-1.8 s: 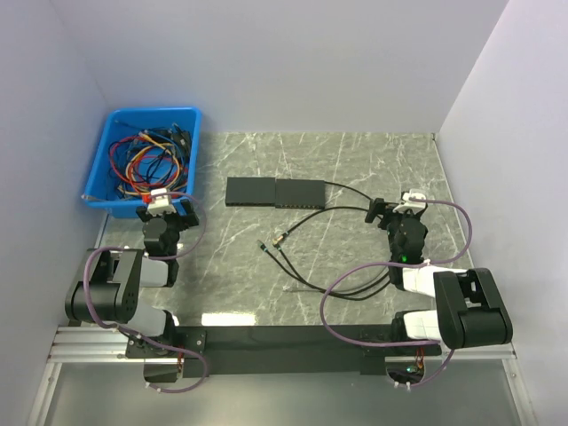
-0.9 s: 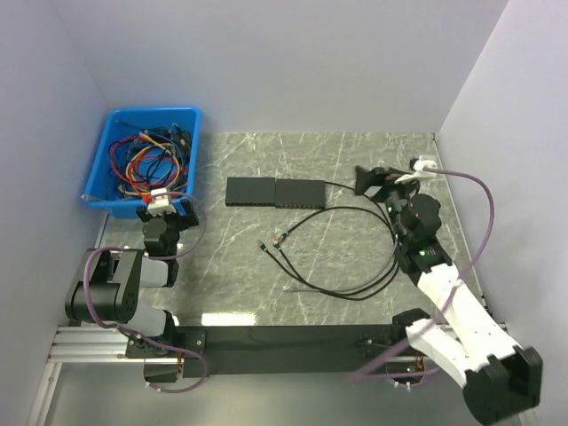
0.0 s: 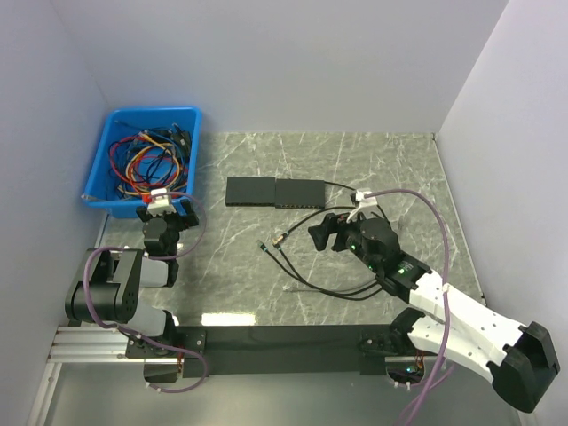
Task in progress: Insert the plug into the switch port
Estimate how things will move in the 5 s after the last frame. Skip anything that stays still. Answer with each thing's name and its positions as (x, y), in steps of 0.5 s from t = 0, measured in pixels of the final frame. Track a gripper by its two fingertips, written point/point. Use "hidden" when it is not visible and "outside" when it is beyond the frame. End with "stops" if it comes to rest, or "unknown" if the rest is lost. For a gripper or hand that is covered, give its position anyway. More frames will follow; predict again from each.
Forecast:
robot's left gripper: (162, 206)/(190, 202) (162, 206)/(190, 202) (162, 206)/(190, 202) (162, 206)/(190, 202) (162, 206)/(190, 202) (162, 206)/(190, 202) (162, 206)/(190, 202) (161, 206)/(189, 202) (154, 195)/(182, 185) (174, 199)/(194, 187) (235, 212)/(254, 209)
robot's right gripper: (309, 228)/(333, 223) (306, 230)/(328, 225) (306, 232)/(328, 226) (307, 233)/(329, 227) (286, 245)/(309, 236) (265, 251)/(282, 243) (265, 256)/(274, 251) (267, 259)/(271, 256) (272, 261)/(272, 261) (279, 253)/(279, 253) (278, 254)/(278, 254)

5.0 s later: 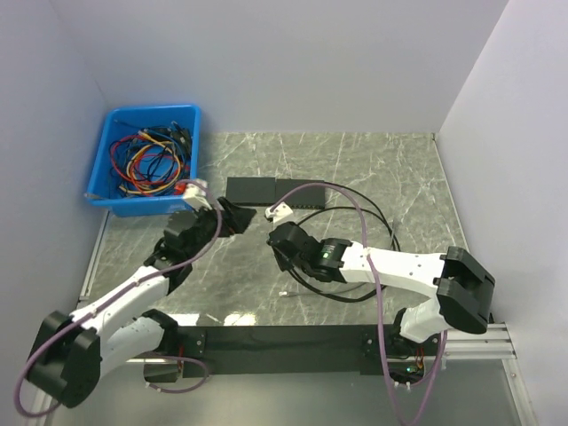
robot's left gripper: (235, 212)/(254, 210) (267, 234)/(278, 235) (261, 231)/(277, 231) (258, 226)/(270, 225) (260, 226)/(268, 225) (261, 227)/(269, 226) (266, 226)/(267, 226) (264, 224)/(264, 224) (265, 229)/(265, 229) (267, 237)/(267, 237) (268, 240)/(268, 240)
robot's right gripper: (278, 254)/(278, 254) (275, 250)/(275, 250) (274, 251)/(274, 251) (272, 253)/(272, 253) (272, 253)/(272, 253) (272, 251)/(272, 251) (271, 250)/(271, 250) (266, 253)/(283, 245) (277, 249)/(280, 243) (272, 251)/(273, 247) (269, 251)/(270, 247)

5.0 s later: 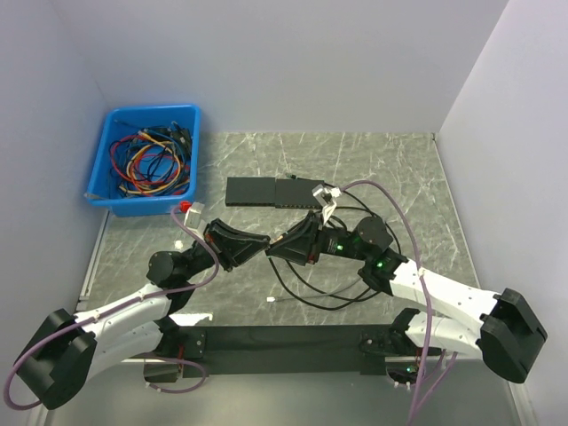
black cable with plug: (336, 252) (336, 252) (336, 252) (336, 252) (336, 251) (336, 250) (336, 250) (336, 251) (340, 251) (346, 251) (349, 251)
robot's left gripper: (268, 240)/(268, 240) (268, 240)/(268, 240) (267, 239)/(267, 239) (266, 235)/(266, 235) (263, 235)/(263, 235) (260, 235)/(260, 235) (261, 234)/(261, 234) (260, 234)/(260, 235) (253, 217)/(265, 224) (241, 154)/(258, 152) (238, 169)/(255, 168)
robot's right gripper: (269, 251)/(270, 247) (265, 253)/(266, 251) (264, 252)/(265, 251) (262, 249)/(262, 248) (258, 253)/(259, 250) (259, 253)/(259, 250) (259, 252)/(259, 250) (259, 251)/(260, 250) (275, 241)/(276, 240) (303, 238)/(305, 238) (307, 239)/(310, 239)

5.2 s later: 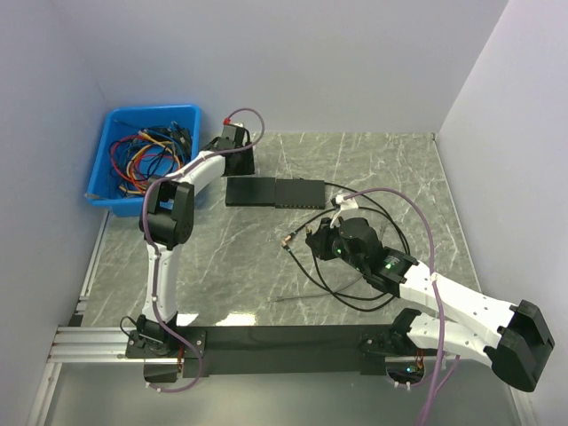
black network switch: (250, 192) (249, 199) (254, 236) stops
robot's left gripper: (233, 174)/(250, 172) (228, 185)/(243, 183) (225, 224)/(241, 221) (221, 226)/(239, 221) (228, 228)/(245, 225) (236, 229)/(249, 227) (239, 230)/(251, 229) (243, 230)/(254, 230) (235, 215)/(249, 214) (232, 218)/(247, 215) (239, 223)/(251, 220)
robot's right gripper: (307, 239)/(309, 239) (307, 240)/(309, 240) (300, 251)/(302, 250) (284, 265)/(286, 264) (269, 267)/(271, 266) (264, 271)/(266, 269) (266, 269)/(267, 268) stops

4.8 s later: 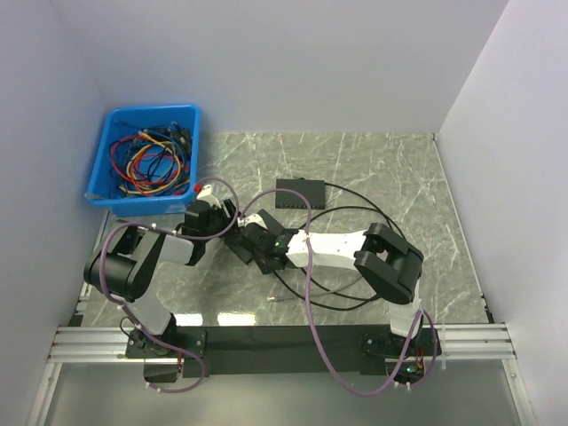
black network switch: (254, 236) (254, 236) (254, 236) (254, 236) (254, 236) (255, 235) (256, 232) (257, 230) (258, 227) (258, 223) (259, 217)
robot's left gripper: (236, 222)/(249, 219) (240, 223)/(252, 221) (240, 224)/(253, 221) (241, 224)/(253, 221) (241, 224)/(253, 222) (242, 223)/(254, 222) (244, 221)/(255, 219) (247, 217)/(257, 216) (250, 213)/(256, 212) (253, 209)/(256, 209) (261, 209)/(261, 209)
robot's right gripper: (268, 265)/(269, 264) (266, 267)/(268, 266) (264, 267)/(266, 266) (264, 267)/(266, 266) (266, 264)/(268, 263) (266, 264)/(267, 263) (266, 261)/(268, 259) (265, 258)/(267, 256) (264, 253)/(266, 252) (262, 251)/(264, 250) (253, 240)/(255, 239)

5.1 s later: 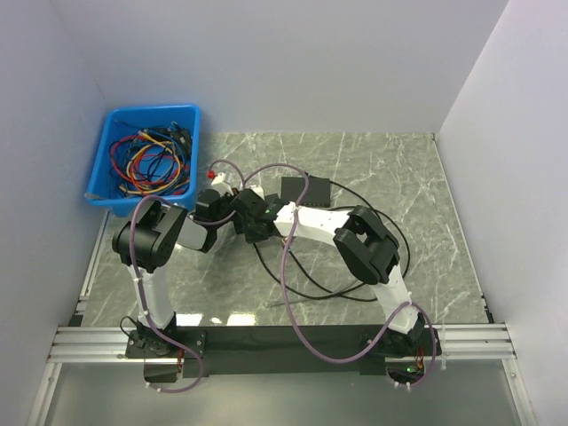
black network switch: (259, 216) (258, 216) (257, 217) (255, 220) (255, 221) (255, 226) stops
robot's left gripper: (260, 209)/(260, 209) (261, 211)/(261, 211) (263, 214)/(263, 214) (248, 202)/(254, 200) (231, 204)/(236, 203) (228, 223)/(232, 222) (224, 220)/(231, 217) (234, 214)/(237, 213) (240, 216)/(241, 216) stops
robot's right gripper: (252, 238)/(254, 238) (244, 238)/(259, 234) (257, 238)/(275, 233) (263, 240)/(281, 236) (264, 243)/(282, 238) (261, 250)/(276, 245) (262, 259)/(271, 255) (262, 258)/(267, 256) stops

